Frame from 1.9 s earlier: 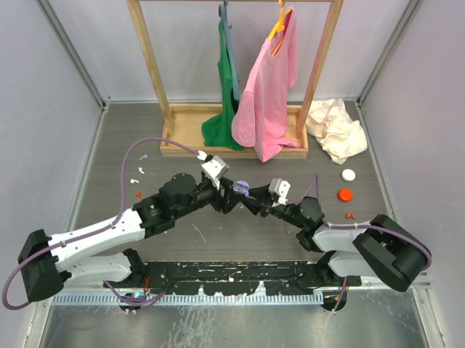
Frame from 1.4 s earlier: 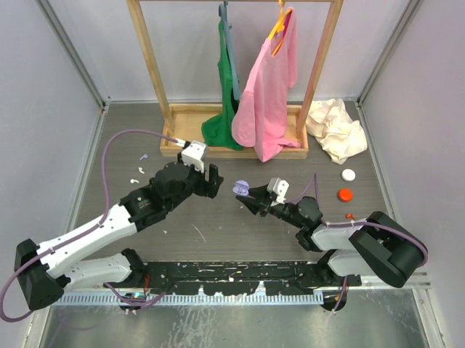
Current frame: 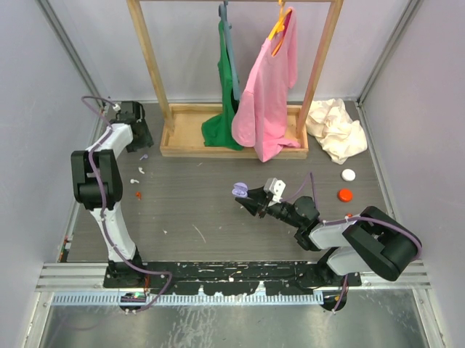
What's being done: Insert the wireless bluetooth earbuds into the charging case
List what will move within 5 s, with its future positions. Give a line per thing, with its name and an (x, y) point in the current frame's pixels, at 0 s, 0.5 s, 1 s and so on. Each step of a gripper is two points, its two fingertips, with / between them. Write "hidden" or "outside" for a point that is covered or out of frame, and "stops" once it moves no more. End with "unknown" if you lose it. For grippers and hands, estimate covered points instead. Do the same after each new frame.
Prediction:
purple earbud: (144, 157) (144, 157) (145, 158) (156, 174) (167, 191) (178, 211) (181, 212) (181, 212) (181, 212) (181, 212) (184, 206)
robot's left gripper: (137, 150)/(149, 145) (141, 156)/(150, 153) (144, 158)/(148, 157) (150, 170)/(153, 169) (166, 189)/(169, 189) (177, 210)/(183, 210) (179, 215)/(189, 213) (176, 210)/(185, 208) (177, 209)/(184, 209) (179, 210)/(183, 209) (182, 203)/(185, 203)

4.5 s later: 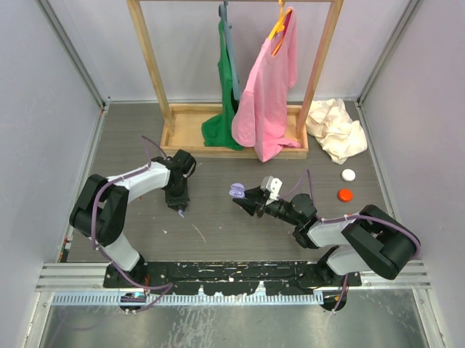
purple earbud: (181, 212) (184, 206) (200, 197) hidden hidden hidden hidden hidden hidden hidden hidden
robot's left gripper: (179, 210)/(183, 209) (182, 202)/(186, 202) (196, 189)/(200, 190) (212, 182)/(215, 183) (226, 180)/(229, 183) (234, 178)/(237, 181) (236, 180)/(239, 183) (235, 182)/(238, 184) (236, 183)/(239, 186) (236, 185)/(239, 188) (237, 187)/(241, 191)

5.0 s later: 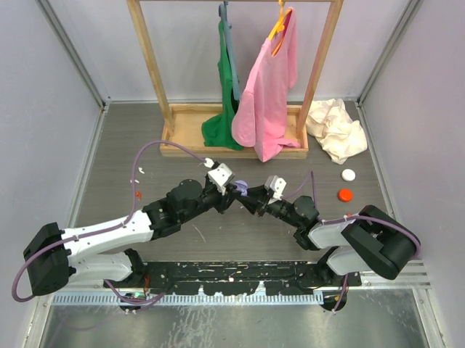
purple charging case: (240, 188) (240, 187) (240, 187) (240, 187) (240, 186) (239, 190) (236, 194) (233, 199) (234, 200) (234, 200) (234, 191)
robot's left gripper: (237, 187)/(241, 191) (233, 186)/(243, 195) (222, 181)/(240, 192) (219, 183)/(238, 192) (212, 181)/(232, 188) (208, 177)/(227, 182) (216, 183)/(231, 188) (230, 188)/(240, 190) (235, 192)/(241, 193) (234, 191)/(239, 194) (201, 181)/(218, 187)
robot's right gripper: (236, 195)/(239, 189) (236, 194)/(239, 189) (236, 194)/(239, 188) (236, 193)/(239, 188) (236, 193)/(239, 187) (235, 194)/(239, 189) (232, 200)/(234, 194) (229, 205)/(231, 198) (229, 204)/(231, 198) (229, 204)/(231, 198) (229, 194)/(231, 189)

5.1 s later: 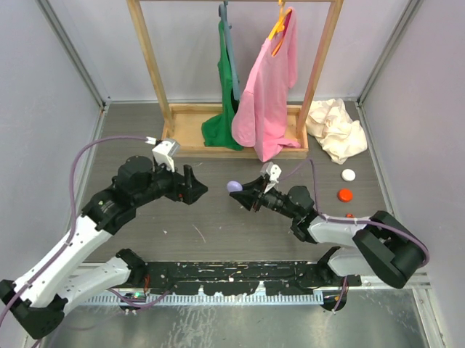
purple charging case: (234, 187) (251, 182) (265, 177) (266, 175) stops
robot's left gripper: (187, 179)/(207, 187) (143, 179)/(171, 186) (135, 184)/(164, 190) (132, 185)/(162, 190) (132, 185)/(161, 190) (125, 186)/(154, 189) (125, 187)/(154, 191) (126, 187)/(155, 192) (126, 187)/(155, 192) (125, 187)/(154, 192) (131, 188)/(159, 194)
robot's right gripper: (231, 192)/(234, 187) (250, 189)/(255, 188) (260, 182)/(265, 183) (264, 178)/(271, 180) (273, 180)/(286, 184) (303, 178)/(324, 186) (326, 178)/(349, 191) (336, 189)/(357, 202) (338, 190)/(354, 200) (336, 190)/(348, 198) (305, 184)/(319, 188)

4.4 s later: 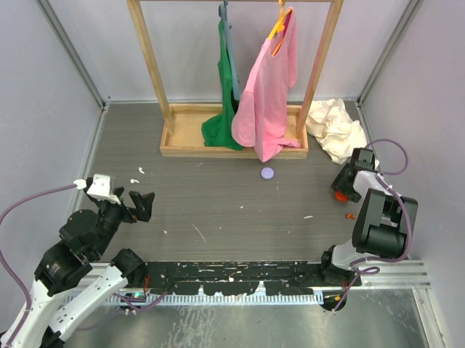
orange charging case: (341, 194) hidden hidden hidden hidden hidden hidden hidden hidden (205, 190) (201, 179)
robot's left gripper: (125, 187)/(154, 192) (129, 188)/(157, 193) (148, 193)/(174, 199) (166, 195)/(191, 199) (189, 199)/(208, 199) (208, 200)/(218, 198) (213, 200)/(220, 199) (215, 199)/(219, 197) (212, 198)/(215, 197) (201, 188)/(203, 187) (193, 176)/(196, 176)
robot's right gripper: (336, 191)/(349, 198) (310, 185)/(323, 188) (276, 184)/(290, 182) (251, 196)/(259, 185) (237, 206)/(238, 190) (223, 206)/(221, 190) (219, 208)/(216, 192) (218, 211)/(213, 195) (217, 213)/(211, 193) (220, 204)/(221, 181) (215, 195)/(225, 178)

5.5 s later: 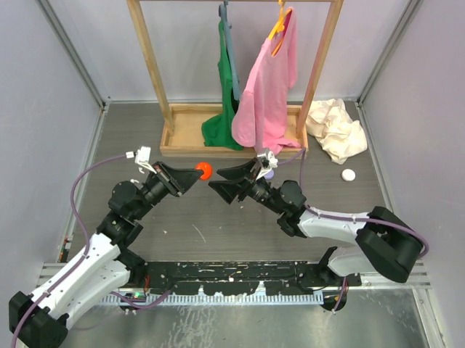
orange charging case: (203, 170) (205, 169) (205, 169) (211, 168) (221, 170) (224, 176) (226, 182) (225, 185) (224, 183) (223, 179) (223, 178)
robot's left gripper: (199, 169)/(201, 169) (200, 167)/(202, 167) (201, 167)/(202, 167) (199, 168)/(203, 169) (198, 170)/(206, 175) (207, 172)/(214, 183) (218, 177)/(223, 187) (223, 183)/(224, 187) (220, 181)/(221, 184) (218, 177)/(220, 180) (221, 176)/(222, 180)
robot's right gripper: (210, 182)/(217, 171) (206, 176)/(210, 167) (205, 173)/(207, 168) (209, 173)/(210, 169) (224, 172)/(225, 167) (226, 183)/(227, 177) (228, 185)/(229, 179) (227, 190)/(227, 183) (230, 195)/(231, 180) (228, 190)/(231, 176) (221, 186)/(223, 177)

